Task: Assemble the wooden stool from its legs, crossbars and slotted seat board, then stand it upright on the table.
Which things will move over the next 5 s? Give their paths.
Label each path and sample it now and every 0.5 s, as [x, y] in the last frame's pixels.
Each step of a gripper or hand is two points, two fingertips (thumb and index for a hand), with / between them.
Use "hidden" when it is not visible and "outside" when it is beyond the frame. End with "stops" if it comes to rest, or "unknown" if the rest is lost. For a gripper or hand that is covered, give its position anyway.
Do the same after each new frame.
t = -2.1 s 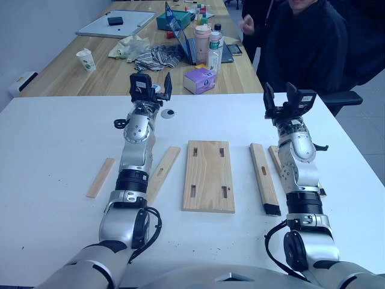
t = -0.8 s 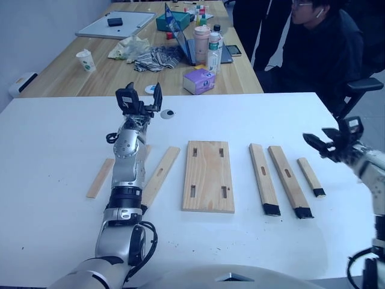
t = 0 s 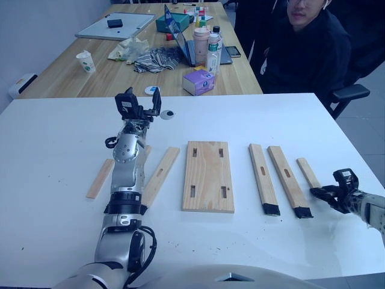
short crossbar with black tip: [311, 177] [297, 107] [251, 110] [213, 112] [211, 111] [196, 111] [169, 126] [157, 142] [148, 156] [150, 158] [152, 158]
left gripper: [131, 87]/[157, 87] [164, 90]/[186, 90] [194, 91]/[200, 98] [217, 92]/[210, 103] [214, 92]/[210, 99] [197, 94]/[193, 101] [171, 111]/[168, 118] [159, 128]/[156, 135] [151, 143]/[148, 148] [156, 145]/[152, 145] [158, 149]/[158, 149]
right gripper: [310, 190]/[321, 187] [297, 125]/[307, 121] [256, 128]/[264, 121] [222, 131]/[230, 121] [220, 131]/[228, 120] [221, 134]/[233, 117] [240, 133]/[253, 118] [245, 135]/[259, 121] [250, 137]/[264, 124] stops
human hand on the right: outside outside outside outside [240, 47]/[238, 43] [236, 48]/[231, 46] [236, 47]/[230, 47] [236, 49]/[230, 48] [236, 50]/[229, 50] [235, 52]/[229, 52] [234, 52]/[228, 54]

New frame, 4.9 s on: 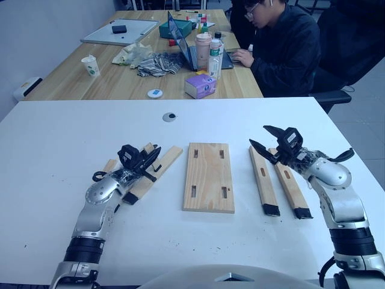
short crossbar with black tip: [153, 158] [150, 158] [146, 159] [140, 160] [133, 162] [157, 128] [183, 93] [190, 85] [192, 88] [198, 94] [211, 113]
wooden leg with black tip: [153, 174] [151, 175] [148, 176] [144, 177] [140, 178] [173, 149] [209, 117] [221, 111] [223, 114] [224, 118] [238, 129]
wooden leg with black tip: [129, 178] [126, 178] [123, 178] [121, 178] [119, 178] [118, 178] stops
left gripper: [161, 147]/[157, 145] [150, 155]/[161, 158] [141, 163]/[158, 170] [136, 171]/[150, 181] [130, 180]/[143, 192] [163, 158]/[168, 165] [199, 135]/[196, 136] [210, 131]/[205, 130] [212, 135]/[207, 133] [204, 133]/[199, 131] [184, 131]/[177, 128]
right gripper: [249, 139]/[263, 126] [247, 142]/[261, 129] [247, 146]/[260, 133] [247, 149]/[261, 137] [247, 153]/[261, 141] [238, 137]/[247, 128] [228, 120]/[232, 113] [222, 113]/[225, 108] [218, 110]/[220, 106] [215, 113]/[219, 108] [225, 130]/[230, 124]
human hand on the right: [235, 53]/[229, 54] [233, 51]/[227, 52] [232, 50]/[226, 51] [233, 50]/[227, 51] [233, 50]/[227, 51] [246, 56]/[241, 59] [259, 63]/[255, 68] [262, 64]/[259, 70] [262, 63]/[258, 69] stops

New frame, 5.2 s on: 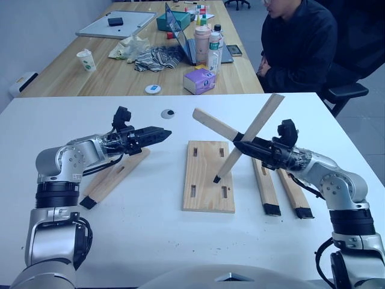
short crossbar with black tip: [218, 126] [226, 155] [215, 162] [206, 166] [206, 167] stops
wooden leg with black tip: [250, 137] [262, 164] [253, 163] [243, 163] [242, 166] [242, 166] [242, 166] [242, 166] [243, 166] [244, 170] [244, 170]
wooden leg with black tip: [291, 181] [291, 181] [291, 181] [291, 181] [291, 181] [290, 181] [287, 162] [264, 88] [217, 65] [213, 70] [188, 91]
left gripper: [172, 132]/[165, 129] [170, 135]/[163, 131] [172, 137]/[164, 134] [172, 137]/[164, 136] [169, 135]/[161, 135] [168, 140]/[160, 140] [171, 128]/[162, 127] [196, 77]/[184, 75] [234, 60]/[220, 62] [230, 52]/[218, 56] [201, 78]/[193, 79]
right gripper: [233, 143]/[238, 136] [242, 176]/[248, 164] [236, 179]/[240, 163] [235, 190]/[238, 172] [257, 197]/[263, 181] [278, 180]/[295, 171] [279, 170]/[293, 161] [262, 107]/[277, 97] [223, 101]/[234, 84] [221, 106]/[229, 89] [231, 91]/[237, 77]
human hand on the right: [262, 61]/[257, 70] [260, 63]/[255, 72] [252, 55]/[247, 62] [239, 47]/[234, 48] stops

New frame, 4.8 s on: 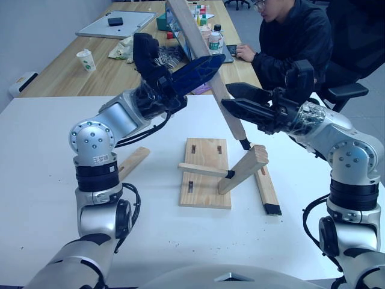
slotted wooden seat board: [206, 173] [206, 173] [206, 173] [207, 170] [209, 165] [209, 163] [209, 163] [211, 163] [211, 163] [209, 163] [210, 166]
short crossbar with black tip: [206, 170] [206, 170] [206, 170] [208, 167] [210, 160] [210, 158] [210, 158] [212, 157] [212, 156] [209, 157] [211, 161]
wooden leg with black tip: [244, 170] [244, 170] [244, 170] [244, 166] [245, 159] [245, 157] [245, 157] [246, 157] [245, 155] [242, 155] [246, 158]
wooden leg with black tip: [209, 70] [158, 122] [164, 152] [161, 156] [163, 153] [169, 150] [175, 148] [181, 146] [182, 146] [178, 149] [179, 153]
left gripper: [226, 56]/[215, 59] [164, 111]/[161, 110] [171, 142]/[170, 138] [171, 157]/[170, 146] [175, 159]/[174, 145] [181, 159]/[181, 144] [186, 159]/[188, 144] [190, 158]/[193, 144] [190, 158]/[192, 145] [188, 161]/[189, 147] [171, 188]/[168, 175]
right gripper: [221, 101]/[226, 85] [246, 76]/[253, 64] [253, 80]/[261, 70] [251, 85]/[259, 75] [247, 91]/[256, 80] [245, 95]/[254, 85] [242, 99]/[251, 90] [242, 102]/[251, 93] [242, 106]/[251, 97] [242, 110]/[252, 100] [255, 109]/[268, 102]
human hand on the right: [241, 48]/[236, 49] [241, 46]/[236, 47] [241, 46]/[236, 47] [242, 47]/[237, 48] [245, 34]/[244, 30] [246, 23]/[248, 16] [243, 45]/[239, 44] [243, 49]/[238, 49] [243, 48]/[238, 50] [238, 45]/[231, 44] [244, 47]/[238, 44]

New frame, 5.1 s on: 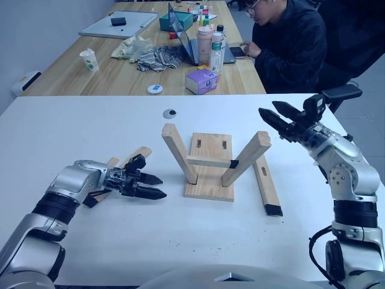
slotted wooden seat board: [211, 167] [208, 168] [201, 177] [201, 177] [200, 177] [202, 177] [207, 176] [198, 159] stops
short crossbar with black tip: [212, 161] [207, 162] [186, 171] [184, 170] [182, 169] [182, 168] [185, 158] [175, 119] [179, 118] [184, 117] [189, 115]
wooden leg with black tip: [247, 158] [241, 160] [217, 179] [214, 180] [210, 181] [208, 183] [199, 174] [153, 127] [161, 126] [183, 118] [204, 111]
wooden leg with black tip: [179, 154] [174, 153] [158, 152] [158, 151] [157, 149] [159, 147] [172, 136] [189, 101] [190, 102] [181, 106] [173, 109]
left gripper: [167, 195]/[163, 182] [178, 170]/[170, 157] [143, 163]/[129, 147] [146, 179]/[139, 160] [150, 195]/[149, 174] [156, 212]/[161, 188] [171, 214]/[175, 189] [172, 174]/[163, 154] [168, 200]/[167, 178] [144, 185]/[135, 166] [121, 169]/[103, 154]
right gripper: [259, 108]/[272, 102] [231, 181]/[239, 169] [238, 176]/[242, 163] [238, 158]/[243, 145] [239, 140]/[244, 128] [240, 132]/[245, 121] [241, 164]/[241, 153] [231, 177]/[231, 165] [232, 144]/[237, 133] [241, 147]/[247, 137] [250, 149]/[257, 140]
human hand on the right: [245, 48]/[239, 45] [242, 51]/[236, 48] [243, 48]/[238, 46] [242, 47]/[236, 45] [240, 45]/[234, 43] [239, 44]/[233, 42] [241, 46]/[235, 43] [241, 46]/[235, 44] [241, 48]/[235, 48] [239, 48]/[233, 48] [237, 49]/[231, 48]

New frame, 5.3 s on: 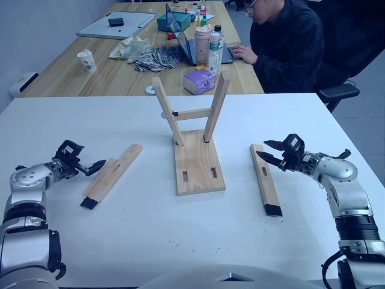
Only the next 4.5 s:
wooden leg with black tip: [112, 176] [117, 178] [122, 180] [125, 181] stops
plain short wooden crossbar: [100, 178] [102, 179] [104, 181] [137, 144] [177, 97] [218, 51] [227, 59] [257, 72] [272, 121] [279, 156]
left gripper: [106, 160]/[84, 146] [110, 172]/[93, 160] [113, 185]/[102, 174] [143, 152]/[133, 141] [181, 108]/[170, 97] [219, 64]/[208, 52] [228, 73]/[217, 59] [218, 99]/[205, 79] [216, 100]/[200, 78] [215, 95]/[198, 74]
right gripper: [256, 151]/[263, 142] [256, 156]/[264, 147] [257, 161]/[265, 152] [252, 123]/[260, 117] [246, 74]/[254, 73] [240, 25]/[248, 28] [236, 29]/[243, 32] [261, 48]/[269, 49] [275, 103]/[281, 105] [280, 141]/[285, 143]
human hand on the right: [236, 49]/[230, 48] [252, 59]/[246, 60] [267, 70]/[262, 71] outside outside outside outside outside outside [236, 49]/[230, 49]

